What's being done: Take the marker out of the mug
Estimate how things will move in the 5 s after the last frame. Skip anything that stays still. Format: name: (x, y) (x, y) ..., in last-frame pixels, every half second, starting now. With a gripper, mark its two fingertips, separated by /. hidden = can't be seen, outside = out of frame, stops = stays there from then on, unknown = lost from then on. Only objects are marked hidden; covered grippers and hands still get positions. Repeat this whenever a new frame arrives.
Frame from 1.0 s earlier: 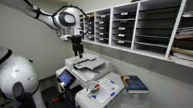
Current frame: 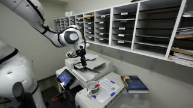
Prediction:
red-capped marker: (95, 88) (95, 88) (95, 88) (95, 88) (95, 88) (95, 88) (95, 86) (97, 84) (100, 81) (103, 81) (106, 83)
gripper: (86, 69)/(86, 65) (90, 81)/(92, 77) (92, 84)/(94, 79) (92, 84)/(93, 79) (93, 87)/(93, 83) (94, 88)/(95, 84) (96, 89)/(96, 87) (97, 87)/(97, 85) (98, 84)/(99, 82) (104, 81)/(105, 80) (106, 85)/(107, 84)

